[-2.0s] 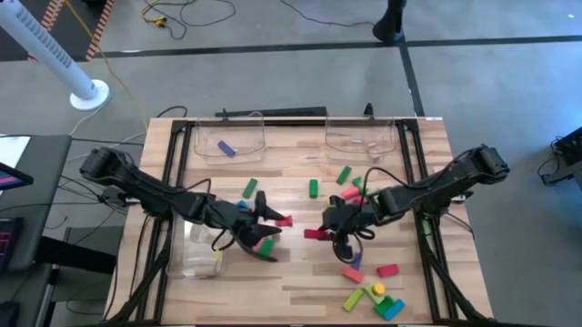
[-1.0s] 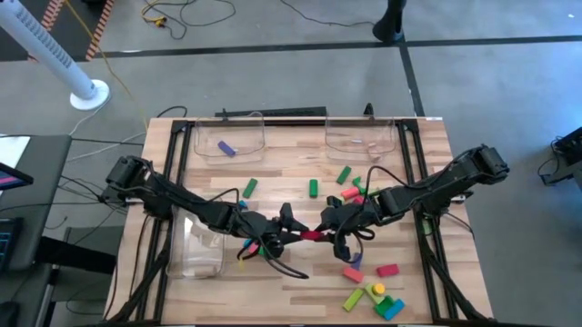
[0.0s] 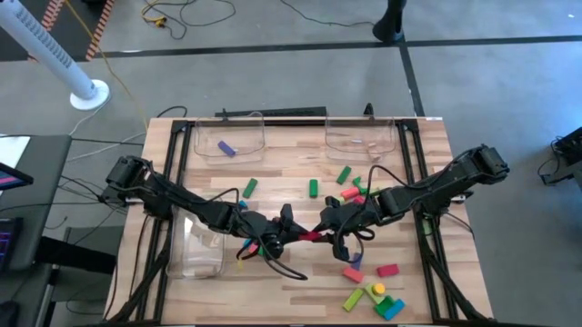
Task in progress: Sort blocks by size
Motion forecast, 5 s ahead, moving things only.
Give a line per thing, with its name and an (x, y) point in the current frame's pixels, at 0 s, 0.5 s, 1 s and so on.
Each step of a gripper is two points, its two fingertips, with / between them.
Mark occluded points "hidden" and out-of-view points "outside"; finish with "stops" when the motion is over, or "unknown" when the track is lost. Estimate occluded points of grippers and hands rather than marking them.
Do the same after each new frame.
red rectangular block: (309, 235) (309, 237) (305, 232) (286, 205) (264, 173) (241, 139) (235, 140) (231, 142) (233, 146) (235, 147) (239, 145)
robot's left gripper: (308, 233)/(305, 238) (307, 234)/(305, 237) (303, 230)/(301, 233) (289, 210)/(287, 213) (260, 169)/(260, 173) (236, 139)/(238, 143) (229, 136)/(230, 140) (227, 141)/(228, 144) (226, 142)/(228, 145) (226, 140)/(229, 146) (225, 131)/(228, 138)
robot's right gripper: (313, 241)/(312, 233) (313, 242)/(312, 233) (314, 243)/(313, 229) (319, 240)/(319, 225) (323, 245)/(323, 230) (325, 248)/(324, 232) (325, 248)/(324, 233) (325, 248)/(324, 233) (325, 248)/(324, 233) (321, 236)/(322, 221) (323, 225)/(325, 210)

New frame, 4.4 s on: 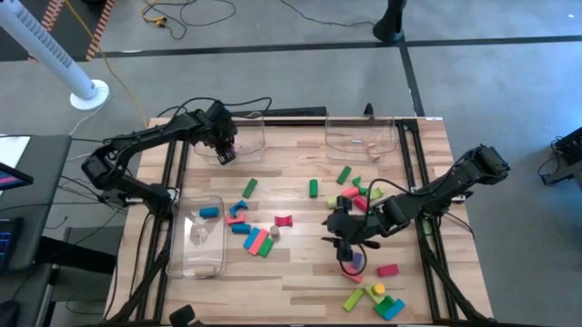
red rectangular block: (234, 147) (238, 145) (243, 143) stops
robot's left gripper: (226, 140)/(229, 146) (225, 133)/(229, 140) (226, 133)/(230, 140) (238, 152)/(240, 160) (253, 182)/(251, 191) (265, 200)/(261, 208) (249, 206)/(247, 214) (245, 200)/(244, 208) (241, 198)/(240, 206) (246, 200)/(245, 203) (256, 198)/(255, 200)
robot's right gripper: (322, 239)/(322, 224) (322, 226)/(324, 211) (322, 228)/(324, 212) (322, 230)/(324, 214) (322, 231)/(324, 215) (325, 239)/(326, 223) stops

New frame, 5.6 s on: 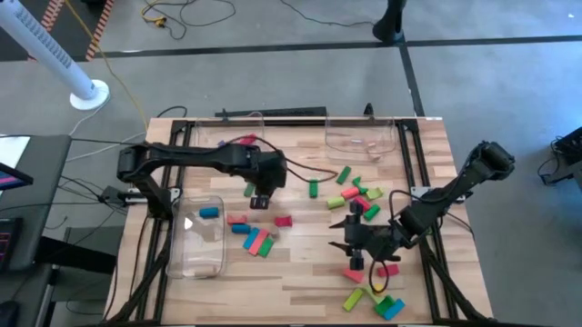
blue arch block: hidden (279, 195) (288, 203) (290, 205) (290, 210) (290, 212) (291, 213) (291, 214) (293, 215) (294, 218) (298, 215)
robot's left gripper: (274, 186)/(273, 188) (290, 189)/(289, 192) (298, 195)/(297, 198) (300, 197)/(298, 200) (299, 203)/(297, 206) (300, 208)/(298, 211) (300, 208)/(298, 211) (302, 210)/(300, 214) (302, 209)/(300, 213) (301, 211)/(298, 215) (303, 205)/(295, 216)
robot's right gripper: (329, 243)/(330, 227) (323, 237)/(324, 220) (316, 232)/(317, 215) (300, 234)/(301, 221) (291, 225)/(292, 215) (290, 221)/(291, 213) (290, 218)/(291, 212) (290, 218)/(291, 214) (292, 219)/(293, 216) (294, 223)/(294, 220) (297, 224)/(297, 220)

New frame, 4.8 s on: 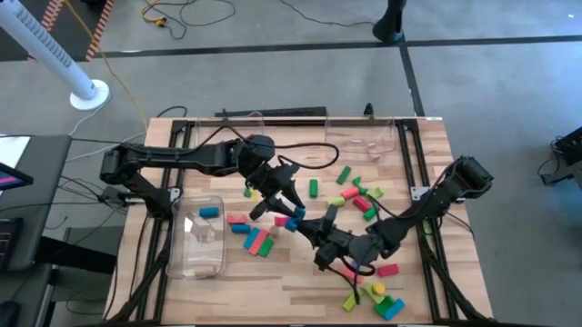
blue arch block: (295, 220) (303, 209) (320, 169) hidden hidden hidden hidden hidden hidden (349, 144) hidden
robot's left gripper: (303, 209)/(297, 217) (289, 190)/(283, 202) (261, 204)/(256, 216) (261, 230)/(255, 241) (261, 245)/(254, 257) (259, 247)/(253, 259) (261, 245)/(254, 257) (261, 245)/(254, 257) (261, 245)/(254, 257) (262, 225)/(258, 238) (251, 205)/(249, 219)
robot's right gripper: (295, 225)/(295, 222) (302, 215)/(303, 211) (316, 175)/(317, 171) (341, 140)/(344, 137) (351, 140)/(354, 137) (350, 142)/(352, 140) (349, 142)/(352, 140) (348, 143)/(352, 140) (346, 139)/(352, 134) (343, 132)/(349, 126) (337, 145)/(342, 137)

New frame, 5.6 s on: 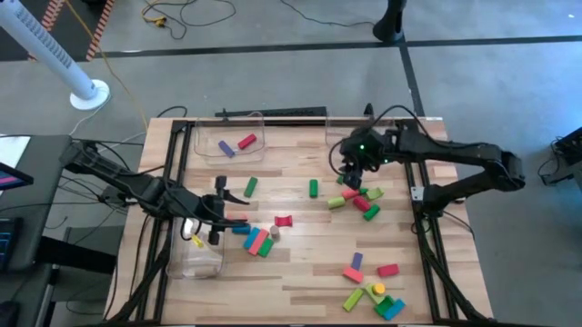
robot's left gripper: (249, 205)/(248, 219) (251, 206)/(249, 220) (251, 206)/(249, 220) (251, 206)/(249, 220) (251, 206)/(249, 220) (251, 206)/(249, 220) (251, 206)/(249, 220) (253, 209)/(251, 223) (259, 214)/(257, 227) (258, 212)/(257, 226) (262, 210)/(261, 224)
robot's right gripper: (339, 171)/(342, 163) (342, 187)/(343, 178) (346, 188)/(345, 179) (350, 182)/(347, 174) (346, 180)/(343, 172) (348, 180)/(344, 170) (347, 179)/(342, 169) (345, 185)/(341, 176) (338, 181)/(336, 176) (336, 186)/(334, 181) (321, 186)/(321, 180)

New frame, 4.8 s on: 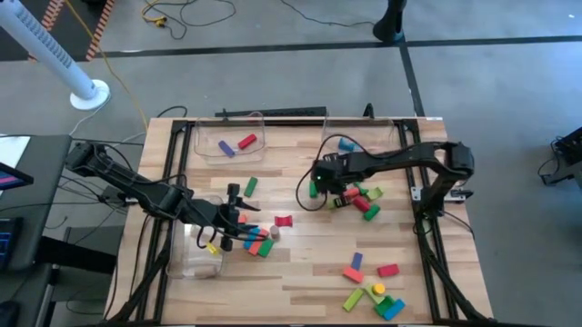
green rectangular block: hidden (306, 186) (293, 205) (291, 207) (289, 208) (285, 208) (284, 207) (284, 207) (279, 200) (268, 183) (259, 169)
robot's left gripper: (260, 211)/(259, 225) (265, 207)/(264, 222) (273, 205)/(273, 220) (285, 204)/(285, 220) (288, 200)/(288, 215) (288, 201)/(288, 216) (288, 201)/(288, 210) (288, 203)/(288, 208) (287, 204)/(287, 209) (275, 194)/(275, 199) (253, 158)/(254, 162)
robot's right gripper: (331, 187)/(330, 182) (304, 191)/(304, 185) (290, 211)/(289, 203) (289, 212)/(288, 204) (286, 213)/(285, 205) (281, 215)/(280, 208) (281, 212)/(280, 205) (281, 212)/(281, 204) (282, 212)/(282, 203) (285, 209)/(286, 194) (292, 215)/(293, 201)

